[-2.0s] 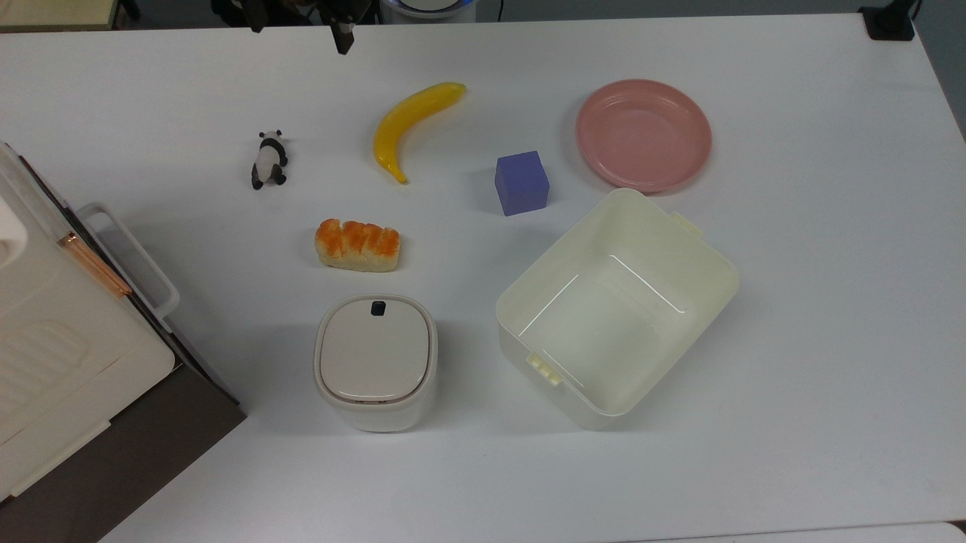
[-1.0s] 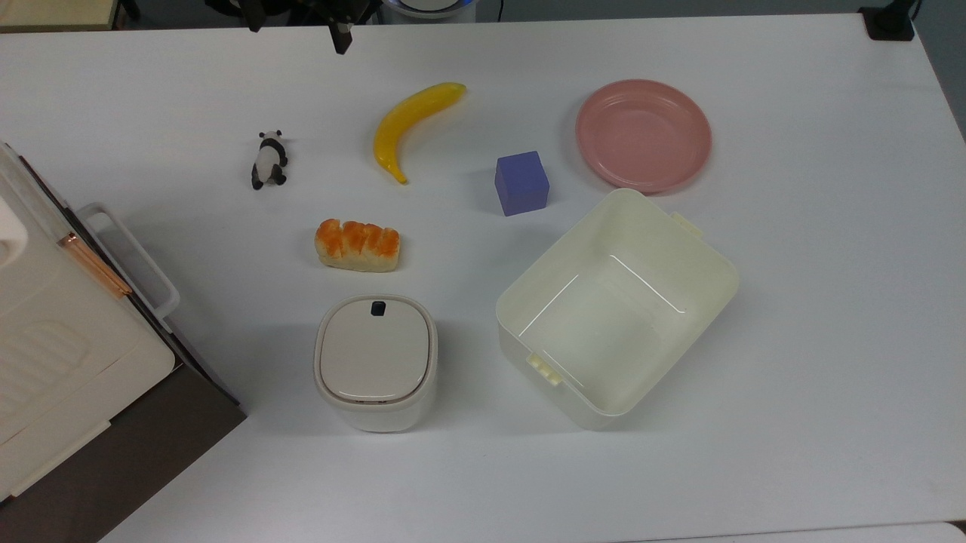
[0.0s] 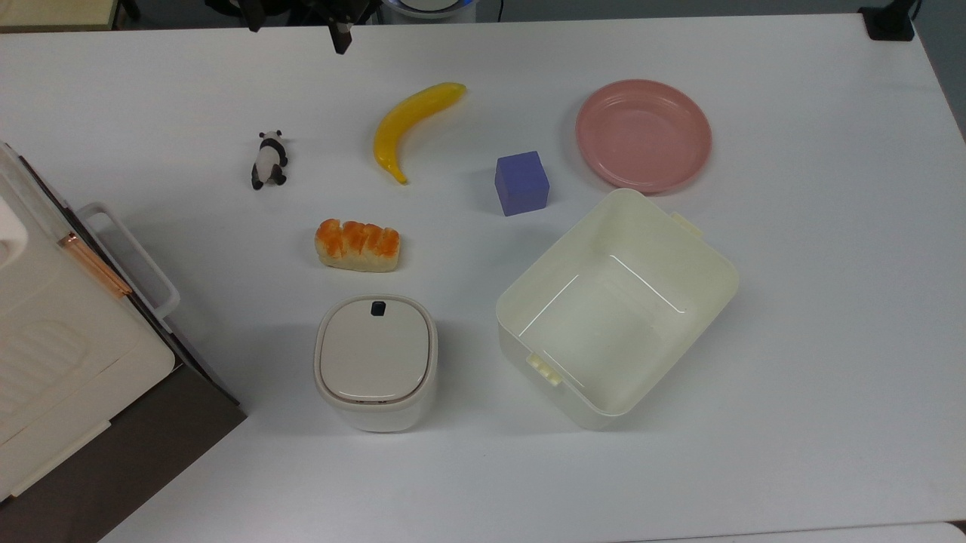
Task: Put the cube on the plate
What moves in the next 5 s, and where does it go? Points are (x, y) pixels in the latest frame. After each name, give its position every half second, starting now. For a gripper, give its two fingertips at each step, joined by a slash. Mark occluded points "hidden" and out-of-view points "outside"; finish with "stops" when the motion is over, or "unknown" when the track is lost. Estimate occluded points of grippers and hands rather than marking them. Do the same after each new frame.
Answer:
gripper: (263, 27)/(340, 48) (262, 27)/(340, 48) (259, 26)/(337, 47) (246, 31)/(331, 37) (237, 27)/(324, 28) (243, 26)/(329, 26) (324, 62)/(406, 56) (416, 108)/(482, 93) (472, 131)/(533, 112) (486, 172)/(544, 160) (487, 180)/(540, 170)

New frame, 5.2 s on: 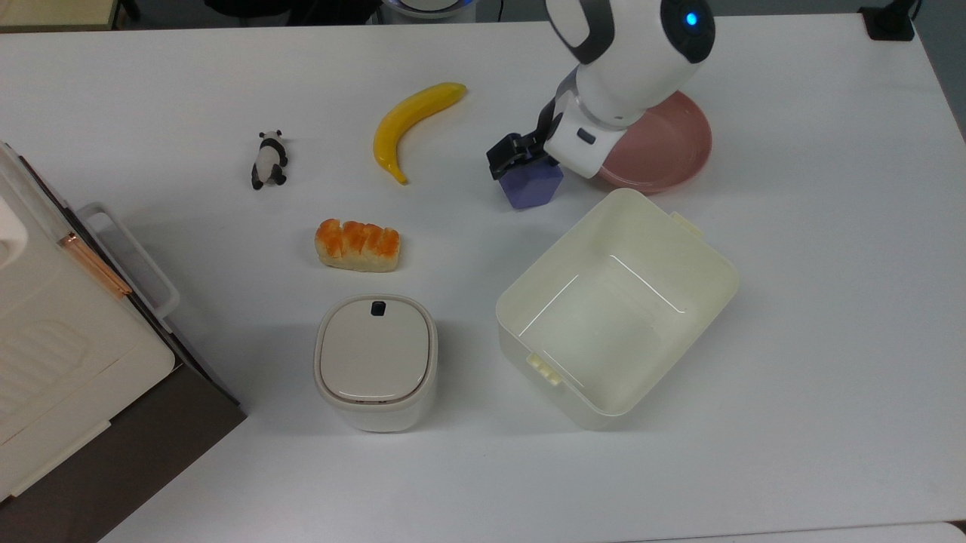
purple cube: (530, 178) (517, 181) (516, 181) (514, 182) (511, 184) (530, 171) (594, 133) (635, 118) stops
gripper: (498, 171)/(550, 160) (486, 159)/(543, 153) (503, 165)/(557, 155) (487, 175)/(540, 166) (488, 175)/(523, 169) (502, 170)/(534, 165) (576, 118)/(603, 111) (623, 103)/(648, 96) (619, 107)/(663, 96) (602, 100)/(652, 94) (531, 61)/(600, 71)

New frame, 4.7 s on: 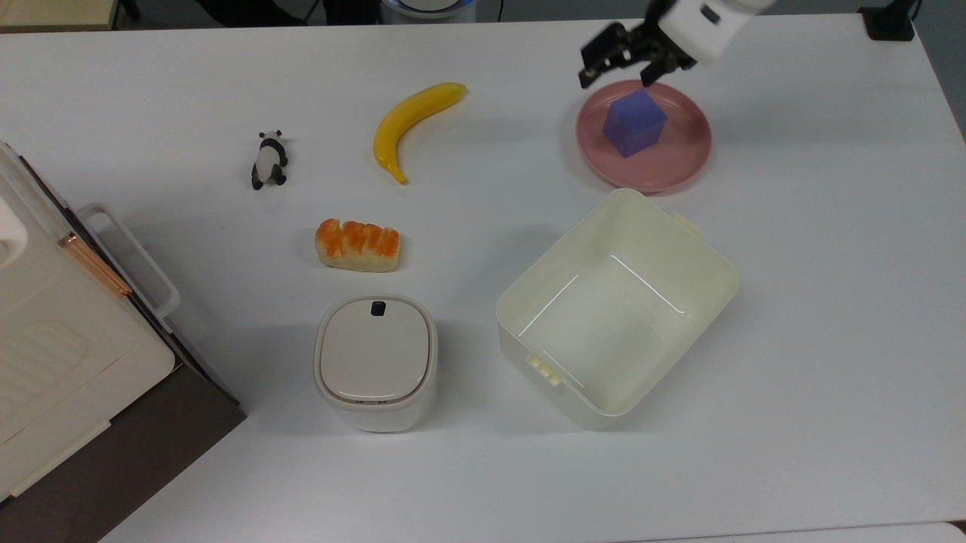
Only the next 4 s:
gripper: (584, 80)/(642, 79) (472, 53)/(548, 67) outside/(366, 22) outside/(305, 2) outside/(305, 1) outside/(300, 1) outside outside outside

